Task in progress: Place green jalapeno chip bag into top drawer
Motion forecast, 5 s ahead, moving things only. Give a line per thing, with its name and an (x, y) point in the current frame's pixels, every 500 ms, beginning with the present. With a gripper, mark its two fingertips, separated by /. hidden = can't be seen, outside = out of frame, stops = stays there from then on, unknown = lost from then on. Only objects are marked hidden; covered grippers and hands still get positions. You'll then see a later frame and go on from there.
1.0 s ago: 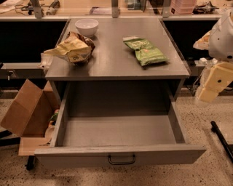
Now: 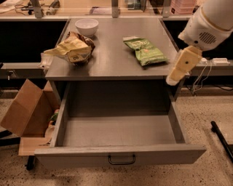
green jalapeno chip bag: (146, 51) (146, 51) (146, 51) (146, 51) (146, 51) (146, 51) (146, 51) (144, 49) (142, 46) (146, 40) (145, 42)
robot gripper: (171, 83)/(170, 76) (162, 76)/(163, 70) (153, 69)/(157, 63) (144, 62)/(149, 55) (137, 58)/(143, 50) (135, 59)/(142, 50) (134, 61)/(142, 50) (136, 56)/(141, 49) (138, 51)/(141, 48) (143, 45)/(145, 42) (142, 48)/(144, 44)

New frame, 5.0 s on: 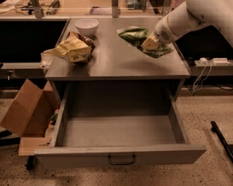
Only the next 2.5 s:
green jalapeno chip bag: (145, 42) (146, 66) (147, 89) (145, 94) (143, 108) (143, 110)
robot gripper: (142, 48)/(144, 44) (143, 72)/(145, 68) (145, 96)/(146, 92) (143, 101)/(144, 97) (140, 114)/(142, 110) (140, 116)/(141, 112)

